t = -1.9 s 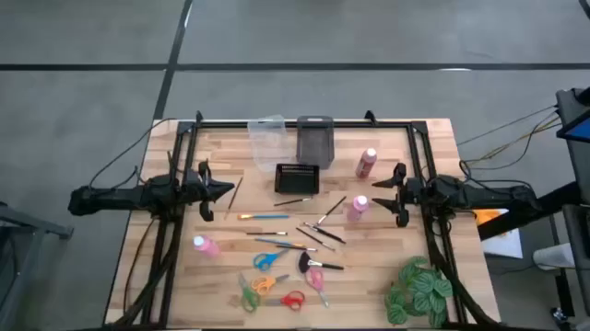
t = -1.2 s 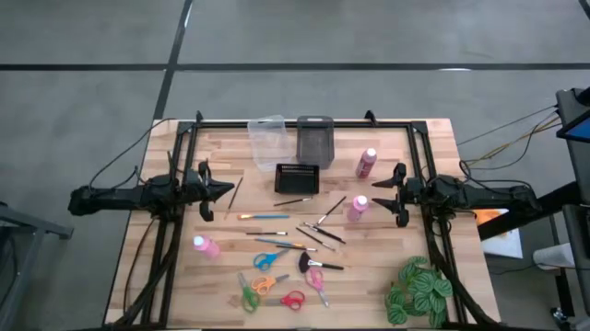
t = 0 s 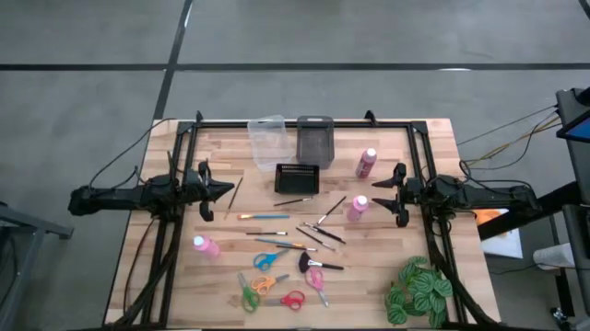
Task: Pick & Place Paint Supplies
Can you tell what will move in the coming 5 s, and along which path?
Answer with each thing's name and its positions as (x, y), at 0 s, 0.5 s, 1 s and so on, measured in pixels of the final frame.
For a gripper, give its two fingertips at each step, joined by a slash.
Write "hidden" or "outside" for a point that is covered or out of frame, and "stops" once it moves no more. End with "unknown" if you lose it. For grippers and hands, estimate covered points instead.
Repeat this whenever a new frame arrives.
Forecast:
robot's left gripper: (234, 186)/(234, 186) (234, 186)/(234, 186) (234, 186)/(234, 186) (223, 179)/(224, 180) (203, 189)/(209, 200) (193, 209)/(201, 228) (192, 220)/(200, 241) (195, 223)/(205, 243) (196, 228)/(205, 247) (198, 230)/(207, 249) (198, 233)/(205, 248)

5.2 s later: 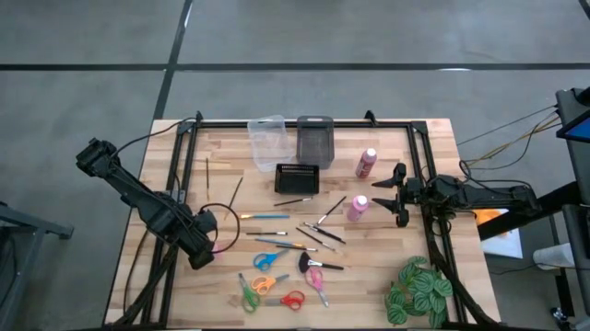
pink paint bottle: (207, 246) (208, 245) (219, 215) (230, 186) (242, 155) (255, 122) (259, 128) stops
robot's left gripper: (199, 234)/(204, 247) (198, 234)/(204, 246) (196, 221)/(202, 234) (212, 184)/(218, 196) (232, 140)/(241, 147) (248, 114)/(258, 121) (250, 119)/(259, 125) (252, 122)/(262, 128) (253, 122)/(263, 128) (252, 121)/(266, 129) (246, 112)/(260, 120)

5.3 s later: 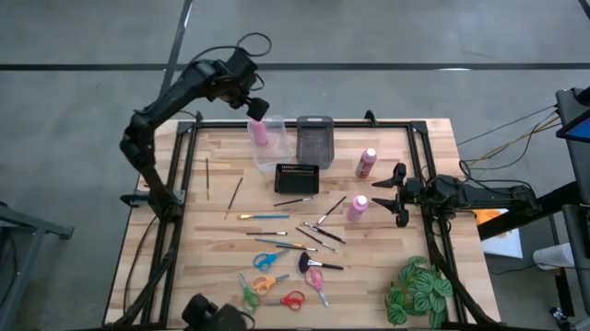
robot's left gripper: (241, 100)/(256, 109) (239, 95)/(253, 106) (215, 118)/(225, 129) (208, 130)/(214, 147) (211, 139)/(217, 155) (212, 140)/(218, 156) (215, 146)/(221, 162) (217, 157)/(222, 172) stops
robot's right gripper: (372, 199)/(372, 186) (372, 199)/(372, 186) (372, 199)/(372, 186) (372, 199)/(371, 186) (372, 199)/(371, 186) (372, 199)/(371, 186) (372, 199)/(372, 186) (372, 199)/(371, 186) (372, 199)/(372, 186) (371, 196)/(372, 183) (373, 185)/(374, 175)

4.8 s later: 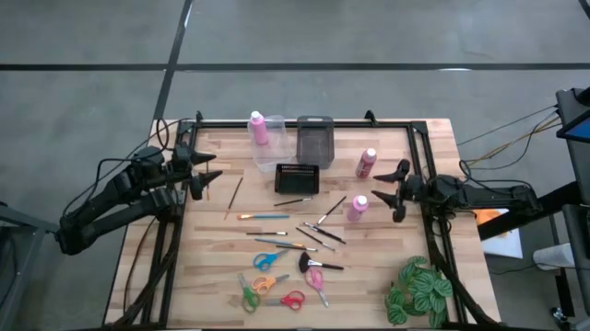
pink paint bottle: (358, 208) (358, 208) (358, 208) (358, 208) (358, 208) (358, 208) (358, 208) (358, 208) (357, 207) (353, 188) (332, 158)
robot's right gripper: (371, 191)/(373, 179) (378, 176)/(380, 165) (365, 189)/(367, 176) (355, 200)/(360, 189) (356, 204)/(364, 193) (356, 210)/(367, 193) (353, 216)/(363, 200) (356, 214)/(363, 204) (356, 213)/(362, 204) (355, 194)/(359, 184) (341, 154)/(343, 142)

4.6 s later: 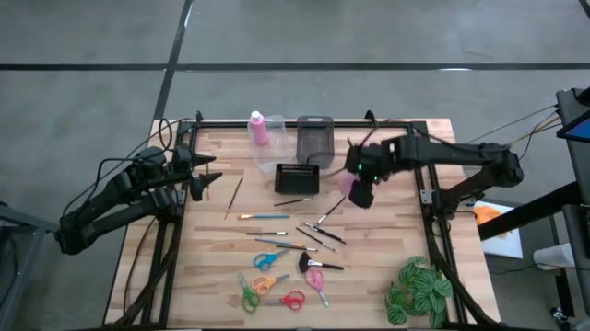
pink paint bottle: (352, 183) (326, 151) (301, 120) (291, 121) (282, 122) (279, 128) (278, 131) (277, 131) (273, 138) (270, 145) (270, 145)
robot's right gripper: (352, 186)/(357, 175) (337, 149)/(339, 137) (306, 124)/(307, 112) (291, 121)/(292, 110) (286, 130)/(287, 120) (285, 133)/(287, 123) (285, 134)/(287, 120) (284, 131)/(286, 116) (290, 120)/(292, 104) (312, 118)/(318, 102) (341, 128)/(351, 112)

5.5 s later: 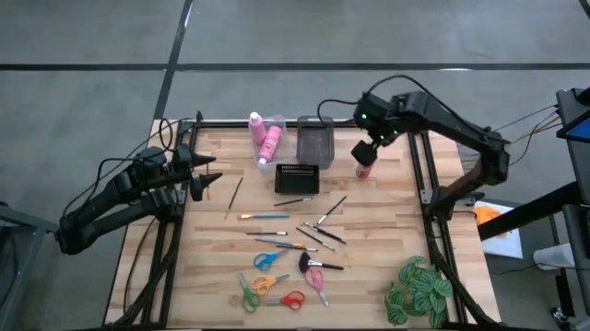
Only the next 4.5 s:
dark red paint bottle: (366, 164) (366, 164) (366, 164) (366, 164) (365, 163) (357, 150) (347, 135) (331, 128) (305, 132) (287, 139)
robot's right gripper: (362, 152)/(374, 138) (363, 161)/(375, 149) (361, 163)/(373, 152) (361, 168)/(372, 157) (362, 168)/(371, 159) (362, 167)/(370, 159) (353, 148)/(361, 139) (329, 127)/(335, 115) (301, 132)/(303, 120) (289, 141)/(291, 130)

